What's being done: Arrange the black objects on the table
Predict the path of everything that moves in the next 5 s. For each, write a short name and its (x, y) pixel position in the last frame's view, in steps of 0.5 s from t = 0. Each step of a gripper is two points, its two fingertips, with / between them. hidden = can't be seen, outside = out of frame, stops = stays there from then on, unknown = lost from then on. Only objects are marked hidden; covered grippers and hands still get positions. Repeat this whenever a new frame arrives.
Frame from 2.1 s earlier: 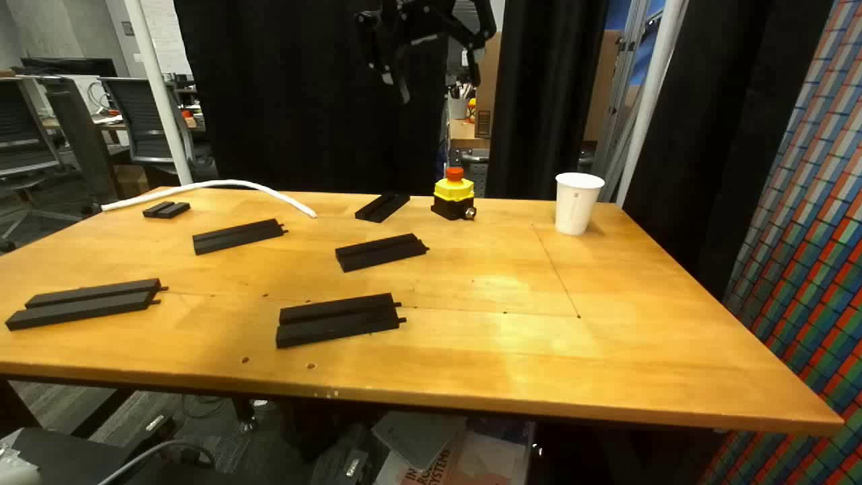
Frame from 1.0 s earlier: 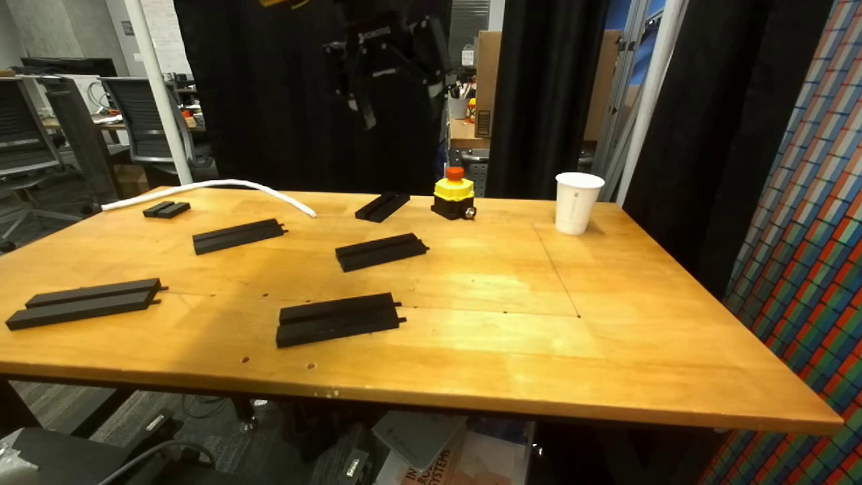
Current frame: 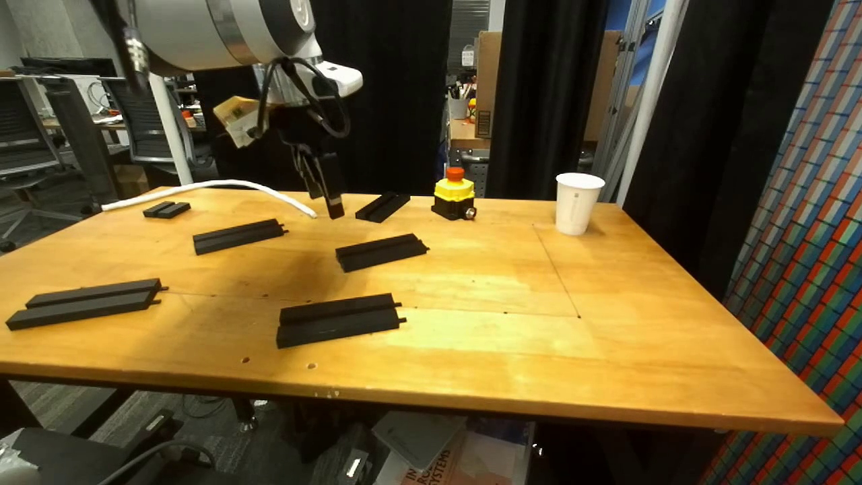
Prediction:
black track piece: (381, 252) (381, 252) (381, 252) (380, 252) (360, 253) (333, 255) (281, 263) stops
gripper: (339, 216)/(319, 198) (365, 244)/(346, 224) (371, 259)/(354, 240) (368, 263)/(352, 244) (356, 265)/(347, 249) (304, 268)/(309, 249) (245, 274)/(262, 255) (239, 277)/(261, 254) (260, 256)/(277, 232) (313, 238)/(316, 220) (376, 271)/(353, 250)

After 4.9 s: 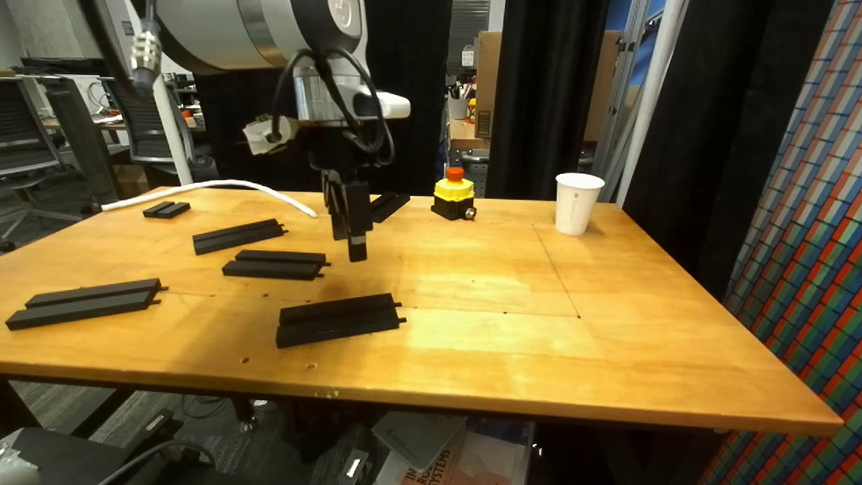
black track piece: (339, 319) (339, 319) (339, 319) (339, 319) (339, 319) (339, 319) (339, 319) (339, 319) (340, 313) (344, 305) (362, 285)
gripper: (361, 259)/(344, 240) (388, 308)/(361, 281) (352, 313)/(338, 281) (341, 317)/(339, 283) (340, 315)/(342, 280) (342, 324)/(343, 289) (335, 338)/(337, 301) (331, 338)/(332, 307) (330, 329)/(331, 302) (335, 324)/(336, 297) (355, 299)/(354, 274)

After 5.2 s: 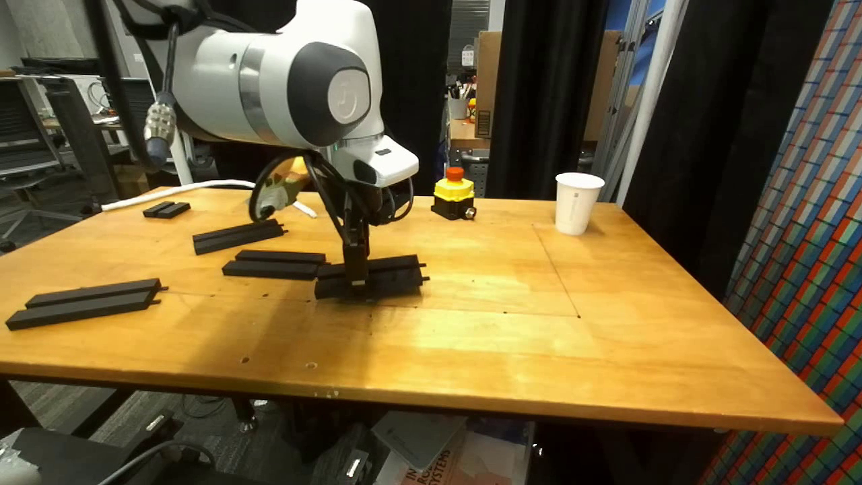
black track piece: (369, 278) (378, 276) (374, 272) (370, 268) (365, 264) (364, 265) (363, 266) (362, 267) (361, 268) (363, 263) (363, 258)
gripper: (363, 293)/(362, 268) (369, 292)/(373, 267) (370, 284)/(376, 260) (364, 276)/(370, 253) (356, 277)/(361, 255) (353, 275)/(358, 254) (354, 277)/(359, 256) (353, 281)/(359, 260) (353, 280)/(359, 260) (355, 276)/(360, 255) (355, 272)/(360, 252)

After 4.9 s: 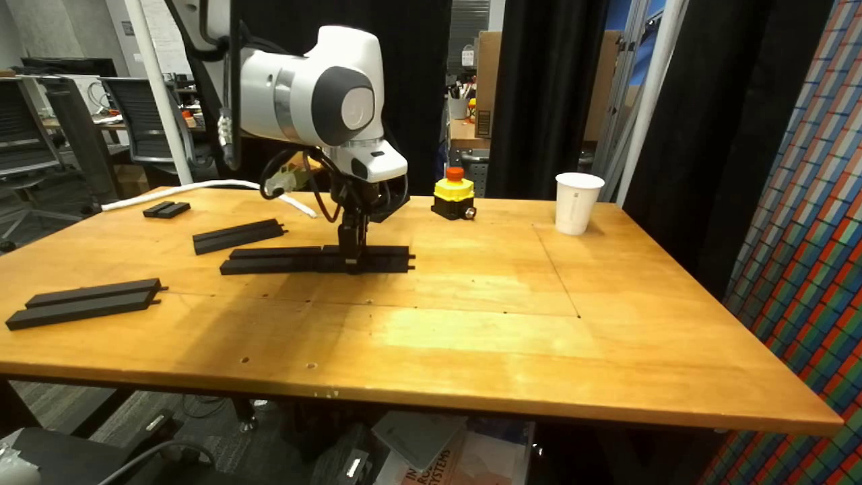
black track piece: (364, 259) (355, 254) (351, 251) stops
gripper: (355, 272)/(361, 252) (347, 267)/(350, 247) (345, 264)/(345, 246) (345, 263)/(345, 245) (345, 262)/(345, 244) (345, 260)/(345, 243) (344, 261)/(344, 244) (342, 261)/(342, 244) (342, 262)/(342, 245) (340, 263)/(341, 245) (323, 259)/(321, 238)

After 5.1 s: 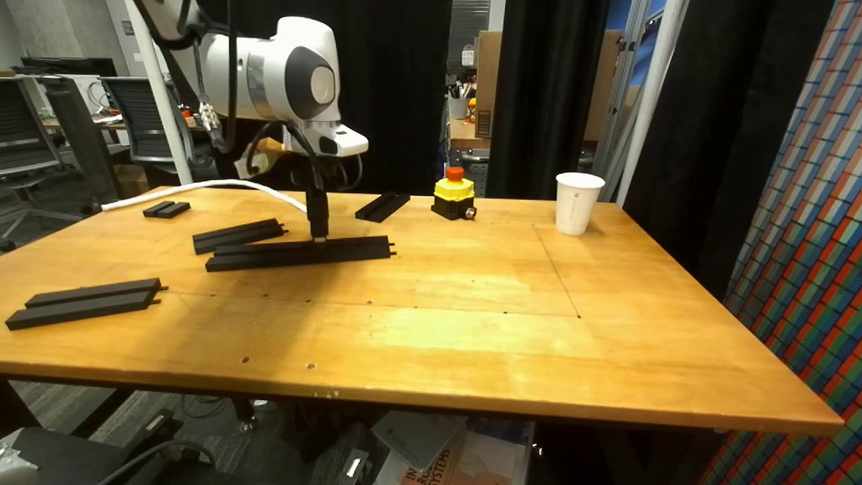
gripper: (322, 253)/(318, 233) (285, 197)/(274, 182) (228, 216)/(218, 198) (230, 238)/(219, 220) (236, 237)/(224, 220) (240, 237)/(228, 220) (245, 232)/(232, 217) (247, 233)/(233, 218) (249, 239)/(235, 225) (250, 243)/(239, 231) (255, 241)/(244, 230)

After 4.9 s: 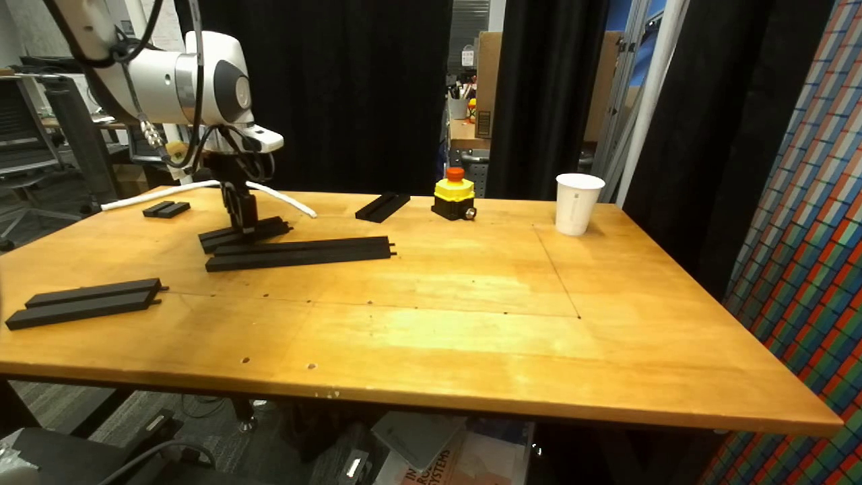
black track piece: (244, 234) (279, 218) (347, 190) (387, 202) (426, 214) (426, 223) (426, 229) stops
gripper: (250, 242)/(240, 231) (286, 225)/(274, 214) (353, 198)/(339, 187) (408, 204)/(393, 193) (433, 223)/(418, 211) (429, 240)/(418, 226) (429, 239)/(420, 224) stops

